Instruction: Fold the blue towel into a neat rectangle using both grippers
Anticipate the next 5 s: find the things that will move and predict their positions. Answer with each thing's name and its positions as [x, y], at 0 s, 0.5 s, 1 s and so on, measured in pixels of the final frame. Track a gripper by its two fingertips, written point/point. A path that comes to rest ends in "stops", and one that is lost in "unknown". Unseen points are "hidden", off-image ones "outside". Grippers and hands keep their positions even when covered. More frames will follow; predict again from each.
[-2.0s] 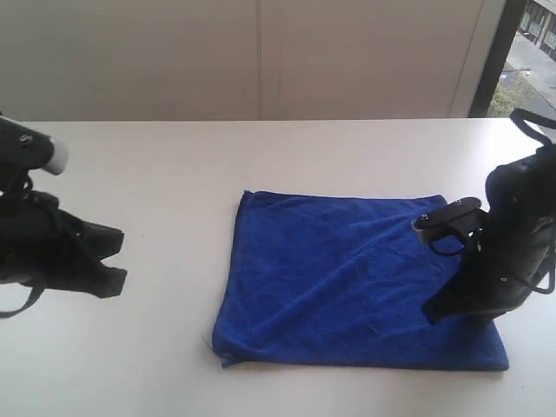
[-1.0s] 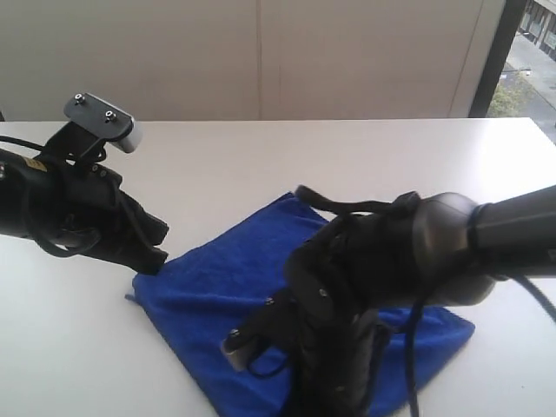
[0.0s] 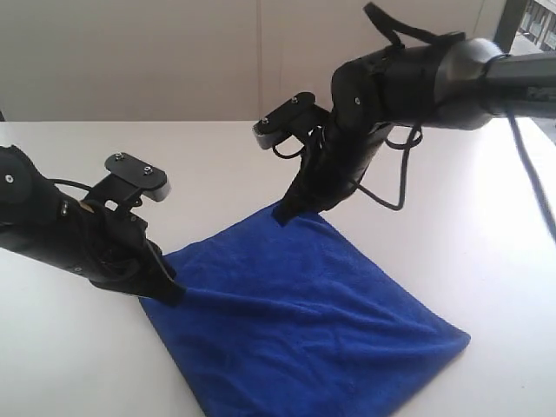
blue towel: [294, 316] [295, 315] [297, 314] [302, 312] [307, 310] [308, 309] [308, 309] [308, 310] [304, 315] [252, 327] [235, 328]
robot's left gripper: [187, 217]/[190, 218] [215, 236]/[218, 238] [226, 269]/[229, 271] [234, 272]/[237, 273] [234, 270]/[237, 272] [236, 230]/[239, 231] [316, 280]/[319, 283] [333, 334]/[336, 336] [329, 362]/[332, 365] [228, 364]/[230, 367] [208, 290]/[210, 293]
robot's right gripper: [311, 209]/[311, 209] [289, 217]/[289, 217] [292, 207]/[292, 207] [298, 203]/[298, 203] [302, 200]/[302, 200] [296, 176]/[296, 176] [392, 239]/[392, 239] [422, 324]/[422, 324] [414, 324]/[414, 324] [409, 291]/[409, 291] [373, 269]/[373, 269]

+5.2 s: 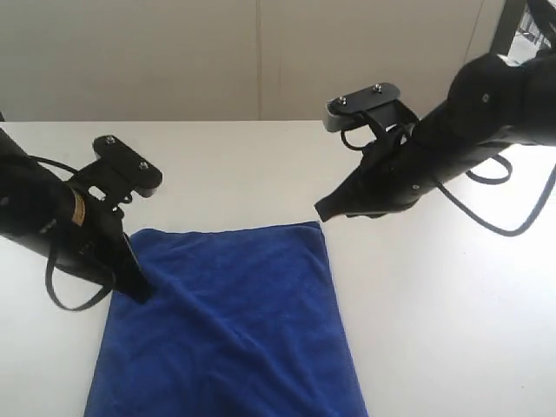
blue towel: [228, 328] [228, 328] [229, 327] [230, 325] [231, 320] [234, 315] stops
robot's left gripper: [170, 213]/[173, 215] [203, 195]/[206, 196] [200, 196]/[202, 197] [190, 202]/[193, 203] [205, 190]/[207, 191] [206, 179]/[208, 180] [209, 175]/[211, 177] [182, 127]/[198, 137] [155, 157]/[170, 186] [145, 315]/[151, 349] [156, 282]/[171, 347]
robot's right gripper: [348, 213]/[348, 213] [311, 227]/[311, 227] [306, 242]/[306, 242] [308, 233]/[308, 233] [311, 228]/[311, 228] [324, 219]/[324, 219] [326, 202]/[326, 202] [330, 152]/[330, 152] [350, 187]/[350, 187] [363, 316]/[363, 316] [357, 357]/[361, 307]

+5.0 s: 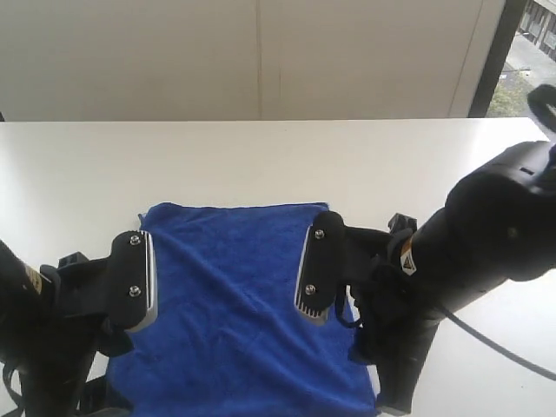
blue towel: [237, 313] [237, 313] [237, 313] [237, 313] [237, 313] [237, 313] [237, 313] [236, 313] [234, 310] [233, 295] [231, 279]
robot's left gripper: [156, 282]/[171, 347] [154, 302]/[166, 368] [154, 316]/[160, 384] [161, 319]/[166, 386] [159, 325]/[160, 394] [159, 324]/[161, 387] [161, 319]/[163, 381] [163, 356]/[163, 363] [158, 332]/[159, 339] [142, 303]/[143, 310] [132, 248]/[133, 255]
robot's right gripper: [357, 357]/[361, 307] [356, 384]/[356, 325] [352, 404]/[351, 345] outside/[358, 371] outside/[356, 371] outside/[355, 369] outside/[354, 374] outside/[357, 394] [355, 378]/[355, 376] [353, 360]/[353, 358] [341, 305]/[342, 303]

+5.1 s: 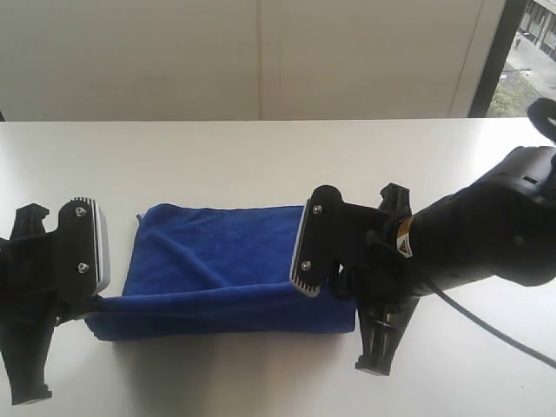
blue towel: [231, 276] [229, 275] [230, 267] [230, 259] [229, 251] [230, 248] [231, 244] [231, 238] stops
robot's left gripper: [119, 240]/[121, 246] [128, 217]/[130, 223] [135, 186]/[137, 192] [152, 166]/[155, 171] [159, 151]/[161, 156] [170, 155]/[172, 159] [171, 153]/[173, 157] [170, 136]/[172, 140] [173, 140]/[175, 144] [161, 116]/[185, 158] [154, 98]/[181, 141]
robot's right gripper: [344, 292]/[344, 290] [336, 270]/[337, 269] [336, 246]/[337, 245] [333, 230]/[333, 229] [328, 217]/[329, 216] [329, 225]/[330, 224] [331, 217]/[332, 216] [332, 212]/[333, 211] [330, 208]/[330, 207] [319, 231]/[340, 200] [315, 204]/[341, 167]

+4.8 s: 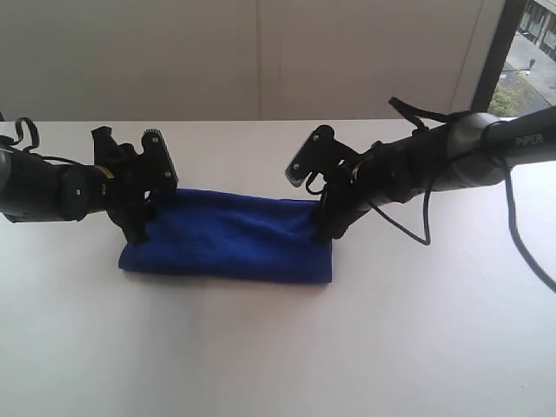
robot's left gripper: [158, 105]/[185, 148] [132, 75]/[151, 93] [173, 159]/[175, 162] [208, 159]/[209, 161] [275, 184]/[277, 186] [276, 185]/[278, 187] [277, 183]/[279, 185] [311, 193]/[313, 195] [296, 188]/[299, 189] [283, 209]/[286, 211] [282, 215]/[285, 216]
robot's right gripper: [315, 221]/[340, 185] [328, 155]/[340, 142] [295, 176]/[295, 176] [295, 213]/[295, 213] [309, 217]/[309, 217] [315, 210]/[315, 210] [320, 192]/[320, 192] [327, 184]/[328, 183] [324, 213]/[335, 198] [325, 211]/[334, 199] [328, 203]/[328, 203]

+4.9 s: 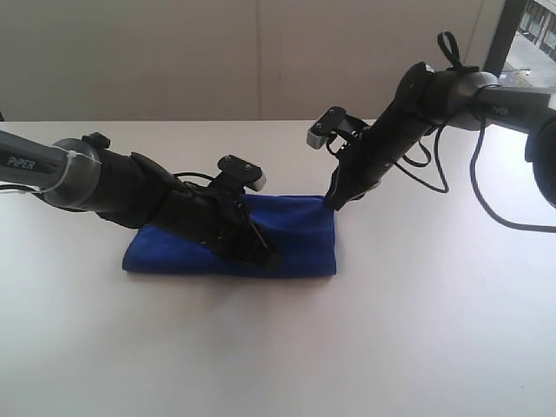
blue towel: [233, 235] [233, 235] [233, 235] [233, 235] [232, 235] [235, 235] [253, 239] [262, 242] [273, 243] stops
robot's left gripper: [282, 215]/[285, 216] [282, 216]/[285, 217] [283, 215]/[285, 216] [246, 126]/[249, 127] [182, 163]/[184, 164] [182, 170]/[184, 171] [207, 176]/[210, 177] [209, 177]/[211, 178] [207, 172]/[218, 179] [189, 123]/[224, 146] [226, 192]/[228, 194]
robot's right gripper: [328, 205]/[329, 204] [328, 191]/[329, 191] [325, 186]/[341, 165] [312, 154]/[318, 149] [287, 231]/[287, 231] [312, 258]/[312, 258] [329, 264]/[329, 264] [340, 271]/[340, 271] [341, 269]/[348, 262] [334, 238]/[355, 217] [346, 176]/[346, 176]

